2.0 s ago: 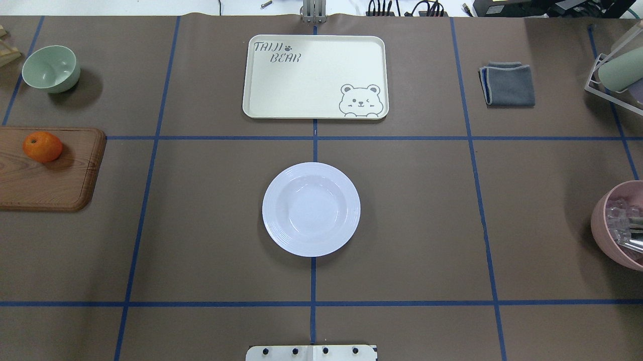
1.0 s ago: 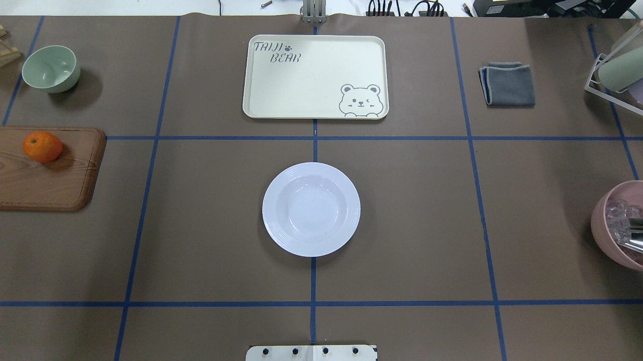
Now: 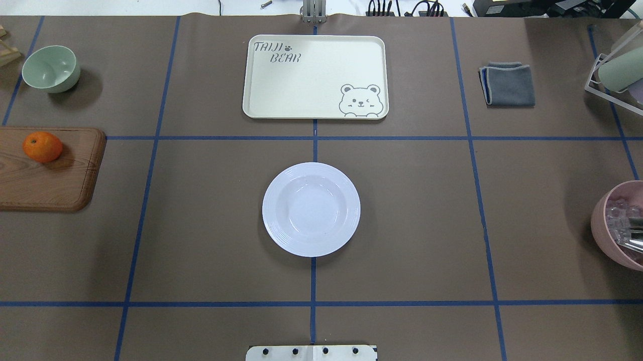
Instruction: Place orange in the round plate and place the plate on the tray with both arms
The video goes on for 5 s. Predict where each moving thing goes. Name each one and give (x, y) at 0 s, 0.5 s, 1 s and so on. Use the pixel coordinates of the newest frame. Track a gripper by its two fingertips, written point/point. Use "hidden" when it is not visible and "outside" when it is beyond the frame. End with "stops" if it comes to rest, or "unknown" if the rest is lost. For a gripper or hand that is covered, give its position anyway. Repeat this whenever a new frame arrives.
orange: (42, 146) (42, 146) (42, 146) (42, 146) (42, 146) (43, 146) (49, 143) (64, 108) (163, 118) (263, 159) (306, 189)
robot's left gripper: outside outside outside outside/(29, 135) (20, 137)/(52, 143) (30, 144)/(60, 151) (39, 142)/(63, 148) (52, 108)/(77, 111) (151, 113)/(180, 111) (250, 159)/(280, 156) (295, 191)/(324, 189)
robot's right gripper: outside (607, 122)/outside (554, 141)/(598, 142) (541, 146)/(584, 147) (539, 148)/(582, 148) (538, 149)/(581, 149) (538, 149)/(581, 149) (532, 148)/(575, 148) (494, 145)/(535, 142) (431, 155)/(469, 148) (404, 172)/(442, 162)

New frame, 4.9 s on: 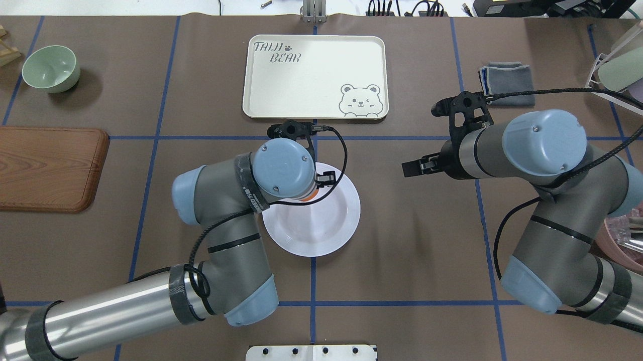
orange: (306, 189) hidden hidden (310, 208) (310, 208) (310, 208) (310, 208) (310, 207) (308, 205) stops
robot's left gripper: (288, 183)/(317, 181) (298, 204)/(326, 202) (290, 187)/(329, 186) (188, 115)/(229, 121) (17, 49)/(57, 67) outside outside outside stops
robot's right gripper: (408, 168)/(446, 159) (400, 176)/(437, 166) (401, 176)/(439, 167) (402, 176)/(440, 166) (384, 183)/(423, 185) (361, 194)/(398, 207) (348, 205)/(381, 227) (335, 233)/(362, 257) (328, 230)/(351, 251) (327, 220)/(342, 234) (325, 218)/(341, 233)

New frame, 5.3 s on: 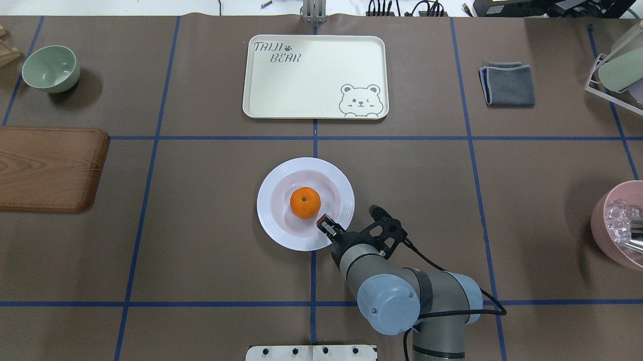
orange: (305, 203) (304, 202) (300, 200) (297, 196) (293, 189) (289, 180) (296, 152) (305, 121) (312, 93) (313, 71) (314, 49)
round white plate: (305, 204) (304, 203) (300, 201) (298, 198) (295, 192) (295, 189) (303, 162) (312, 131) (318, 102) (317, 78) (316, 54)
robot's right gripper: (326, 219)/(341, 233) (326, 220)/(338, 231) (329, 222)/(336, 228) (326, 213)/(332, 219) (324, 204)/(327, 207) (322, 197)/(323, 198) (320, 186)/(321, 187) (327, 154)/(328, 156) (348, 106)/(349, 108) (338, 71)/(338, 73) (332, 66)/(332, 68)

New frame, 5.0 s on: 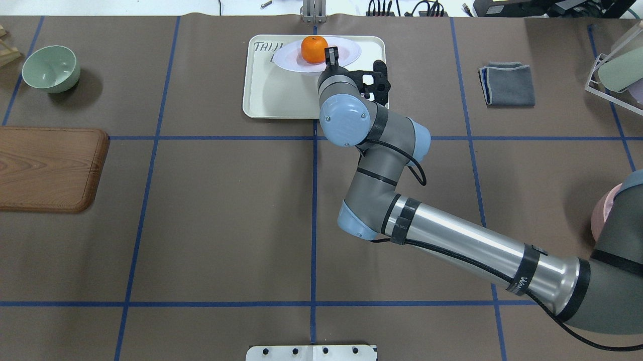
round white plate: (316, 54) (316, 61) (316, 68) stops
robot's right gripper: (332, 66)/(332, 68) (330, 69)/(331, 71) (323, 73)/(327, 87) (322, 98)/(337, 128) (345, 84)/(372, 112) (447, 74)/(485, 87) (585, 80)/(625, 79) outside outside outside outside

